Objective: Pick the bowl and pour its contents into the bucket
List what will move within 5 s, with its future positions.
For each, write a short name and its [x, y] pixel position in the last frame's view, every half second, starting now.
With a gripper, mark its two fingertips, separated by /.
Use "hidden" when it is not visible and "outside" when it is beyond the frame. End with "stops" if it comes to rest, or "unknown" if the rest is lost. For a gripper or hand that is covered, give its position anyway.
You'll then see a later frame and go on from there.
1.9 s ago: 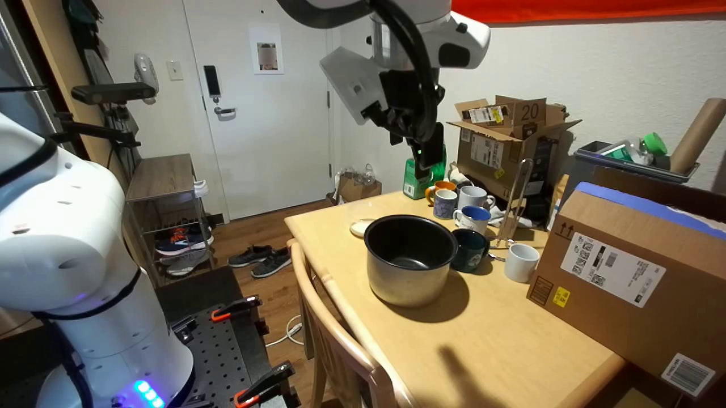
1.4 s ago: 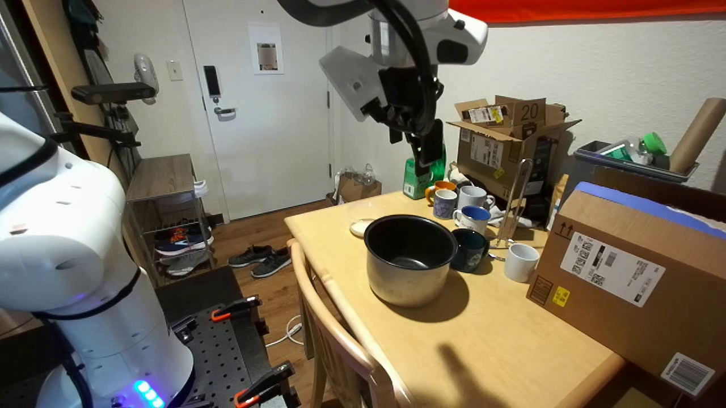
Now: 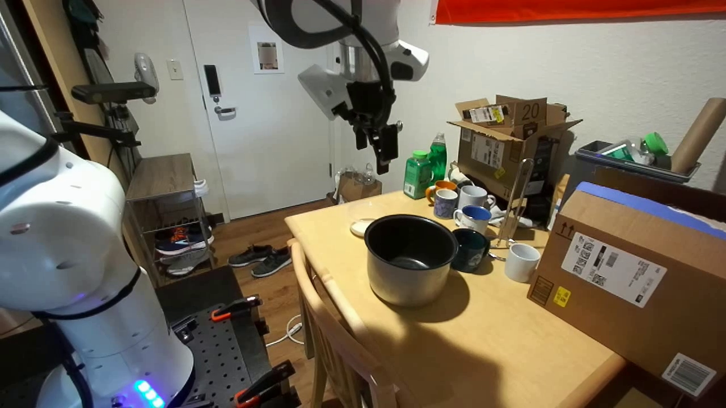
gripper: [384, 171]/[364, 149] [363, 176]/[344, 159] [357, 173]/[339, 158] [323, 168]/[310, 156] [313, 178]/[302, 166] [314, 178]/[303, 166] [308, 181]/[296, 170] [319, 186]/[304, 178] [331, 185]/[317, 177] [333, 181]/[321, 169] [346, 195]/[335, 183]

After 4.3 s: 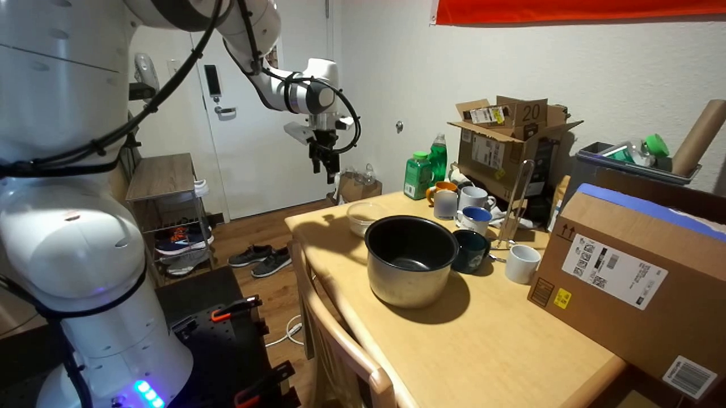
clear plastic bowl: [366, 220] [366, 220] [366, 220] [366, 220] [366, 220] [366, 220] [366, 220] [366, 219] [366, 218] [366, 217] [363, 201]
white rice: [365, 228] [365, 228] [365, 228] [365, 228] [365, 228] [365, 228] [365, 228] [365, 227] [365, 226] [365, 224] [362, 210]
gripper: [331, 183]/[317, 173] [341, 191]/[330, 178] [356, 195]/[344, 184] [365, 199]/[352, 189] [365, 207]/[353, 198] [363, 216]/[351, 206] [356, 216]/[351, 212] [360, 214]/[360, 213] [362, 216]/[362, 216] [359, 210]/[359, 210] [357, 196]/[356, 195]

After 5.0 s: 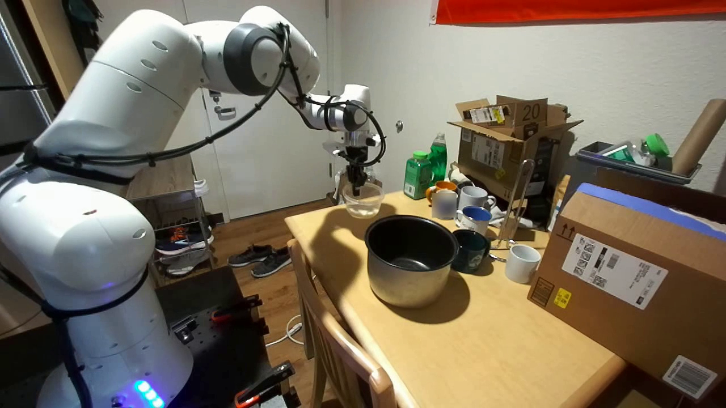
clear plastic bowl: [363, 201] [361, 185] [363, 174] [365, 164] [368, 162] [375, 161] [383, 162] [388, 164] [391, 165] stops
white rice: [362, 210] [360, 194] [361, 184] [363, 174] [366, 173] [373, 173] [380, 175] [385, 177] [389, 178] stops
gripper: [357, 196]/[356, 195] [355, 179]/[354, 179] [352, 163]/[352, 163] [358, 156]/[358, 155] [363, 154]/[362, 154] [370, 154]/[369, 153] [378, 155]/[377, 155] [386, 155]/[385, 154] [388, 153]/[388, 152] stops

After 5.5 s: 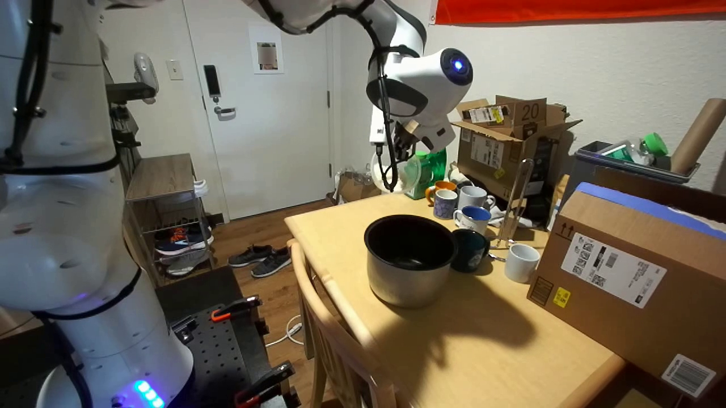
clear plastic bowl: [396, 168] [396, 168] [391, 176] [393, 174] [402, 171] [406, 173] [410, 177] stops
white rice: [391, 178] [391, 178] [387, 185] [389, 183] [397, 180] [401, 182] [404, 185] [406, 188] stops
gripper: [394, 153]/[394, 151] [394, 153]/[394, 151] [390, 161]/[390, 159] [393, 157]/[394, 155] [404, 149]/[405, 148] [410, 150]/[411, 148] [415, 156]/[415, 154] [422, 161]/[423, 159] stops

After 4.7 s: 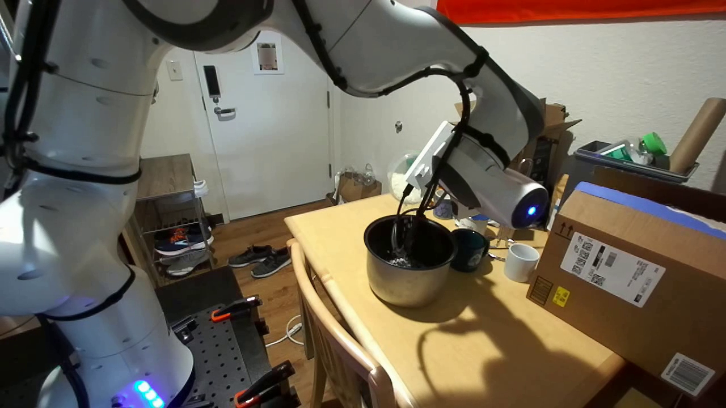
white rice: [408, 188] [409, 189] [410, 190] [410, 192] [411, 194] [411, 195] [411, 196] [411, 198] [410, 214] [408, 259] [407, 262]

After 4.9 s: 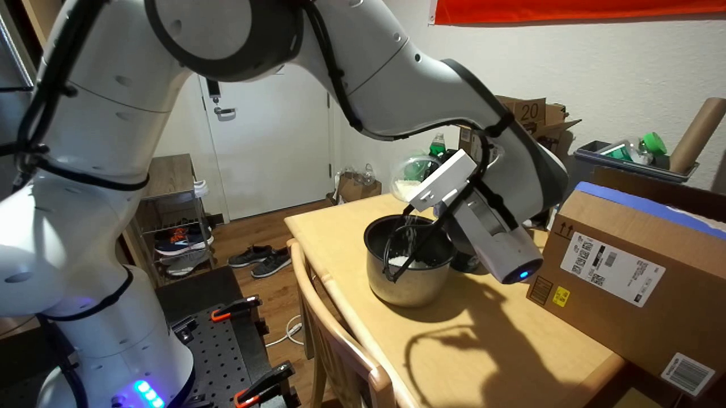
clear plastic bowl: [416, 182] [415, 181] [414, 180] [414, 180] [414, 182] [412, 183] [411, 183] [408, 181] [399, 185] [386, 192] [379, 195]
gripper: [430, 158]/[432, 157] [430, 162]/[431, 161] [430, 161]/[431, 159] [431, 159]/[432, 158] [431, 161]/[433, 160] [431, 166]/[433, 164] [431, 166]/[432, 165] [424, 159]/[426, 158] [412, 160]/[413, 158] [390, 172]/[391, 171] [379, 184]/[379, 183]

